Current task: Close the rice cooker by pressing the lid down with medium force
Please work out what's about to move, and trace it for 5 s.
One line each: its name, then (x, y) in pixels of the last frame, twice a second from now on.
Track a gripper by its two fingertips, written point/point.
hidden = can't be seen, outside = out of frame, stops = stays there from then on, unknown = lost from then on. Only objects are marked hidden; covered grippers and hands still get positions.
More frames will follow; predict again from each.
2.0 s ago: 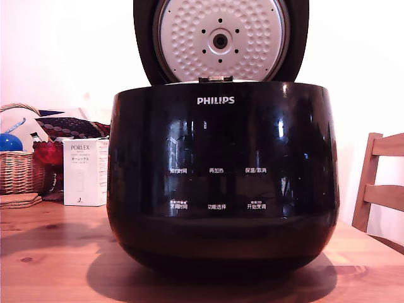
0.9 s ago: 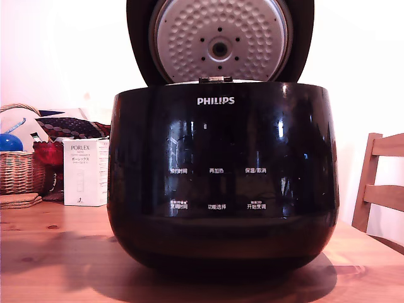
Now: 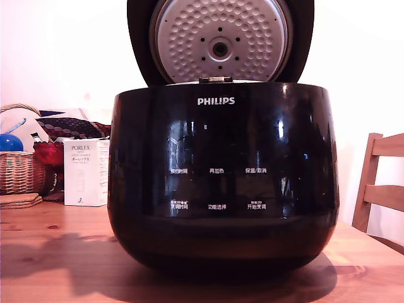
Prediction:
black rice cooker lid: (220, 39) (220, 42) (220, 45) (221, 47) (221, 48) (221, 50) (222, 52) (223, 53) (223, 55) (224, 61) (224, 63)
black robot gripper: outside outside outside outside outside (203, 6)/(197, 11) (193, 5)/(186, 10) (186, 18)/(179, 24) (173, 22)/(167, 28) (175, 31)/(169, 35) (176, 36)/(170, 40)

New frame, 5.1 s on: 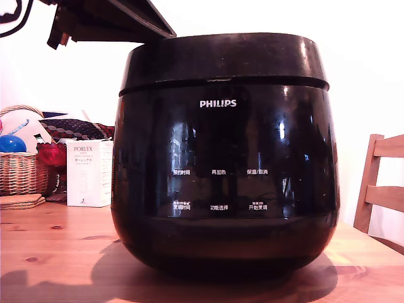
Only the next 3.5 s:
black robot gripper: (176, 37)/(170, 41) (177, 37)/(170, 42) (184, 38)/(178, 43) (186, 40)/(180, 45) (188, 42)/(182, 47) (178, 35)/(173, 40) (145, 17)/(142, 22) (72, 33)/(70, 37)

